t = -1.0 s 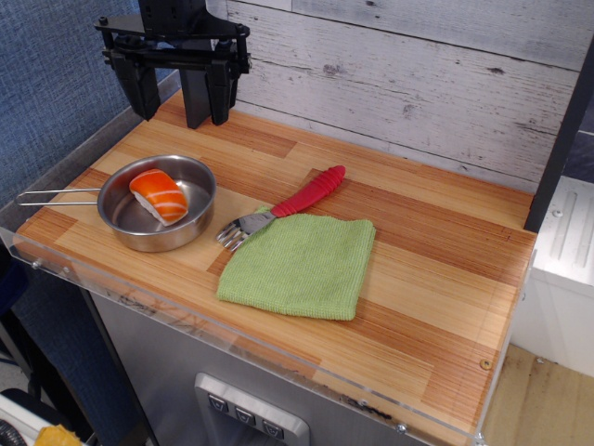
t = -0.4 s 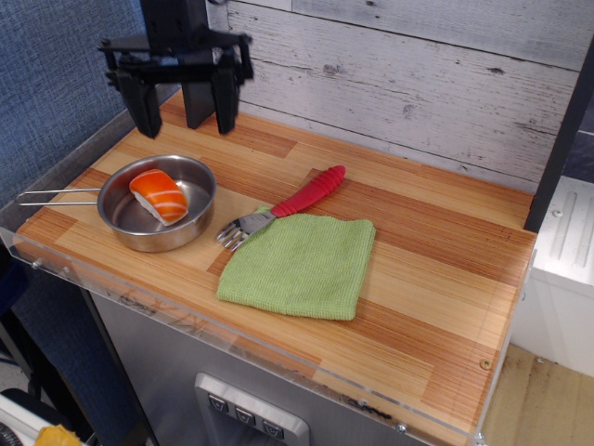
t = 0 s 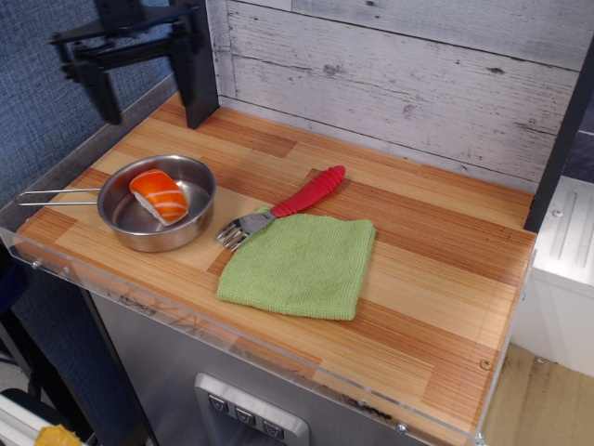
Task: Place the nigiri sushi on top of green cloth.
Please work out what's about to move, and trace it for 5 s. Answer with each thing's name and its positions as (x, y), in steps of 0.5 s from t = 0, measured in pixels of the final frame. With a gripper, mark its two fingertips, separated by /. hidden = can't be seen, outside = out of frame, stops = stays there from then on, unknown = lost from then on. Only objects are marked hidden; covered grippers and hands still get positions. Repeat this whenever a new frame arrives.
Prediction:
salmon nigiri sushi: (159, 197) (158, 198) (156, 198) (155, 199) (153, 181) (151, 159) (149, 138) (163, 83) (241, 66) (306, 123) (336, 200)
black robot gripper: (114, 124)/(187, 104) (119, 155)/(187, 132) (123, 186)/(187, 160) (127, 218)/(187, 189) (129, 205)/(185, 179) (130, 182)/(182, 159) (131, 158)/(178, 139) (142, 105)/(193, 90) (214, 85)/(272, 82) (282, 138)/(330, 145) (312, 210)/(358, 223)

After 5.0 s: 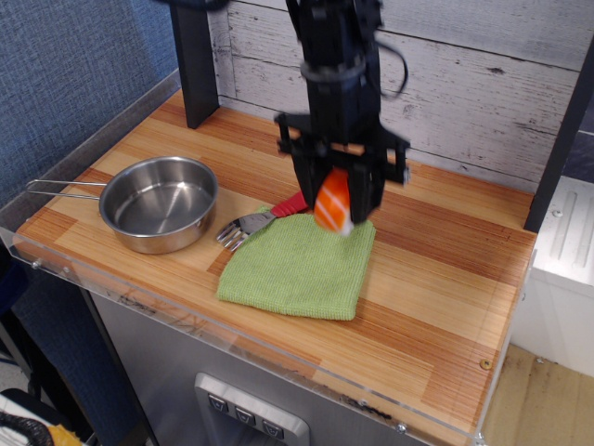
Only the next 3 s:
salmon nigiri sushi: (336, 200) (323, 242) (323, 246) (323, 250) stops
black robot gripper: (312, 210)/(358, 223) (298, 247)/(342, 264) (292, 249)/(342, 267) (285, 250)/(342, 270) (274, 204)/(331, 225) (262, 147)/(319, 168) (254, 112)/(311, 134)

